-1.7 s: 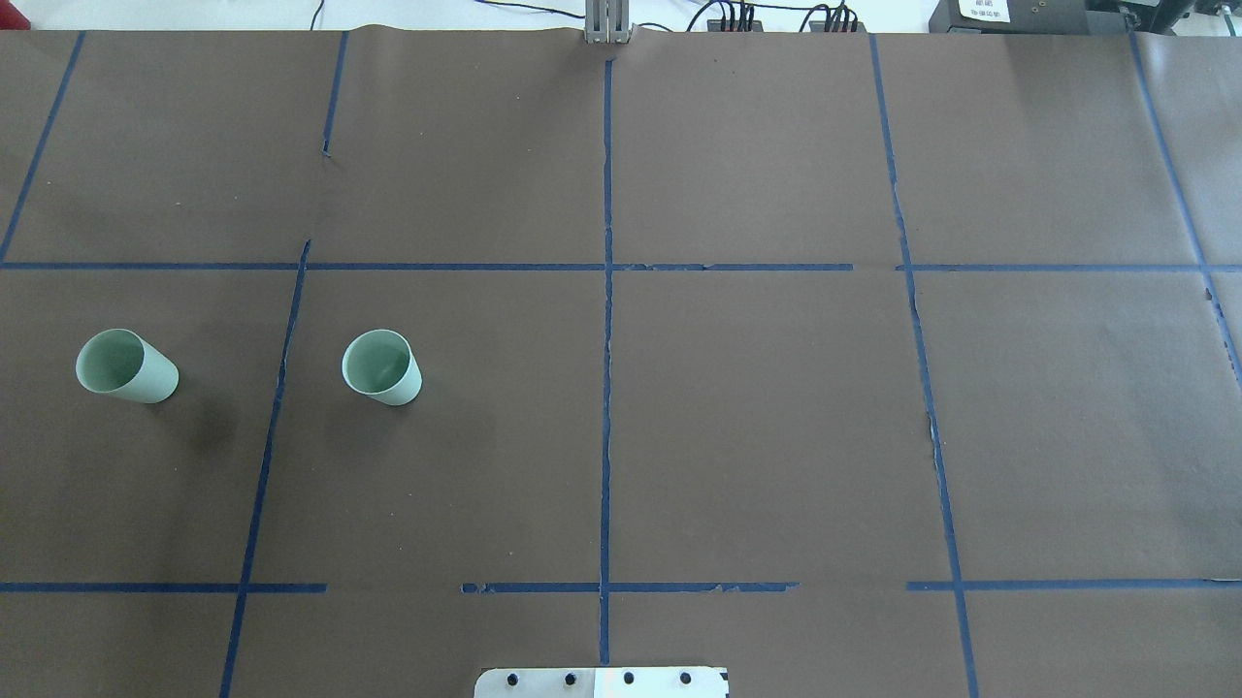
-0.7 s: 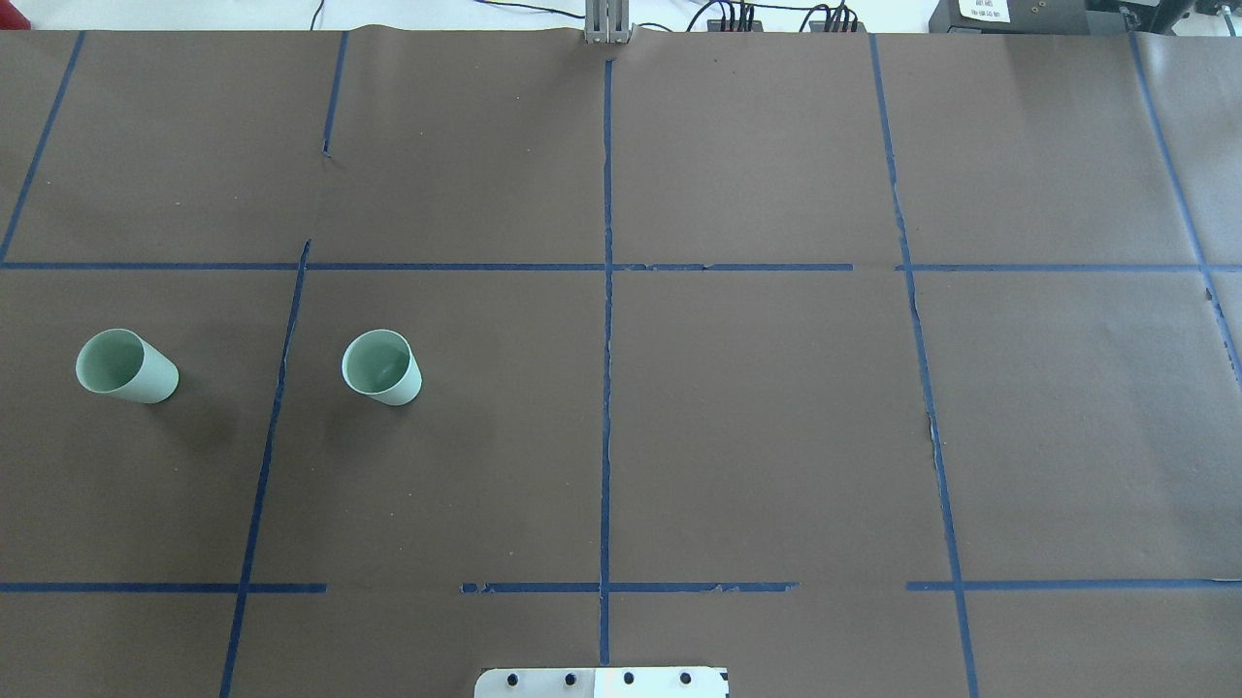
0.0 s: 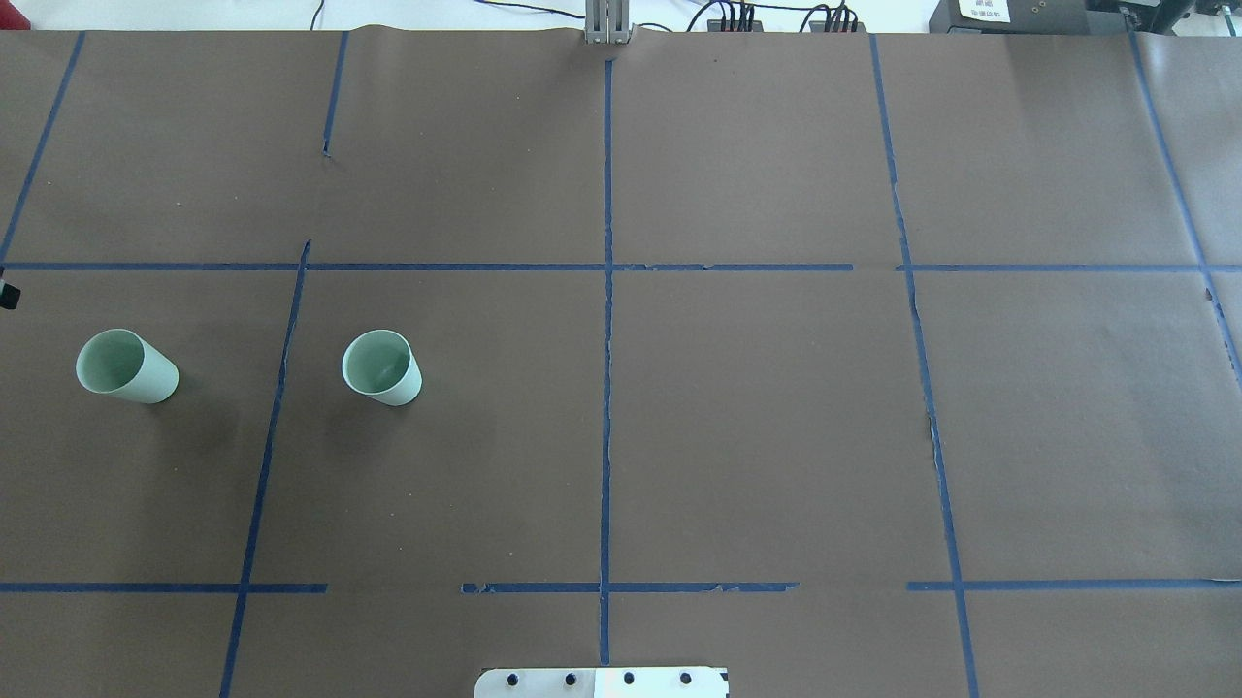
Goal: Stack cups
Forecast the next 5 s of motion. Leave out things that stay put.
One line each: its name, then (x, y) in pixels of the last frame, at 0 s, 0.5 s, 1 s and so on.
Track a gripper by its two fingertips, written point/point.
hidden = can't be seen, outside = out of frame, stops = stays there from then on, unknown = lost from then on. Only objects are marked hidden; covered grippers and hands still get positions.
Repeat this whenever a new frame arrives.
light green cup: (126, 366) (126, 366) (126, 366) (127, 366) (124, 353) (114, 304) (140, 266) (228, 285) (316, 304) (361, 318) (358, 327)
robot's left gripper: outside/(4, 296) (7, 329)/(81, 327) (36, 354)/(109, 354) (71, 365)/(111, 365) (96, 359)/(99, 359) (54, 309)/(57, 309) (110, 238)/(114, 238) (293, 280)/(296, 279) (330, 312)/(332, 311) (324, 325)/(327, 324) (323, 331)/(326, 331)

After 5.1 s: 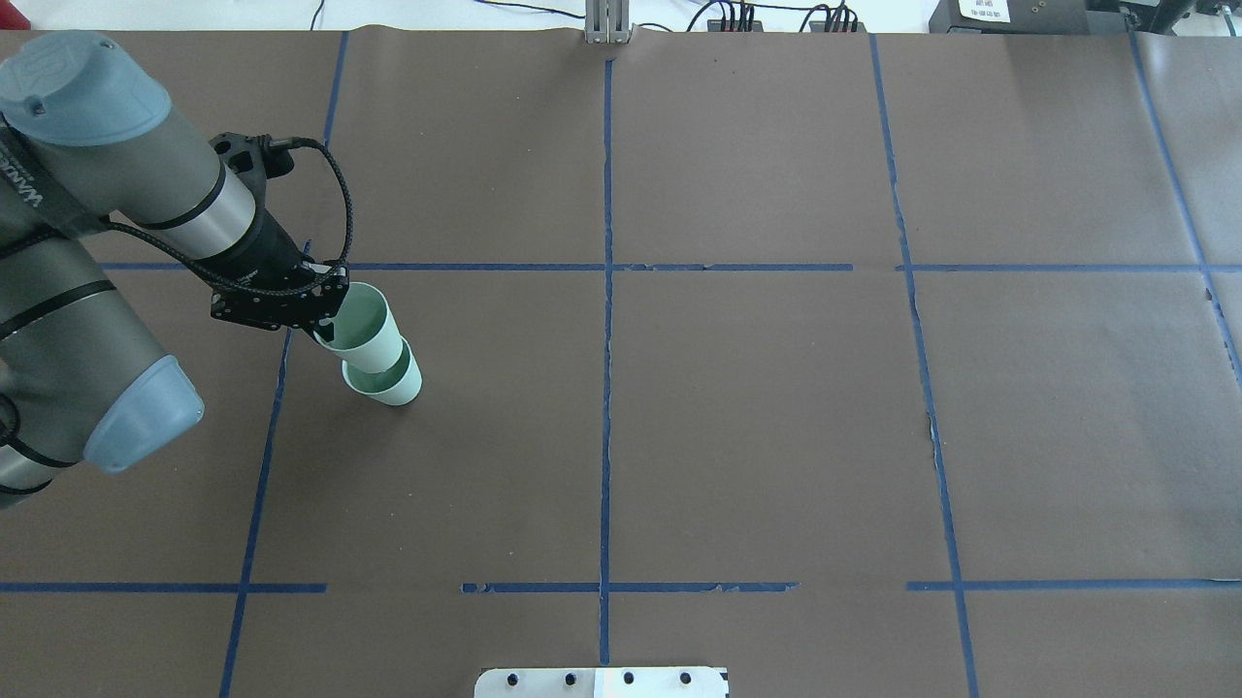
light green cup: (357, 328) (359, 335) (374, 359) stops
robot's left gripper: (324, 333)/(327, 333) (327, 341)/(330, 340) (309, 345)/(342, 339) (273, 333)/(355, 319) (151, 233)/(235, 233) outside/(35, 192) outside outside outside stops

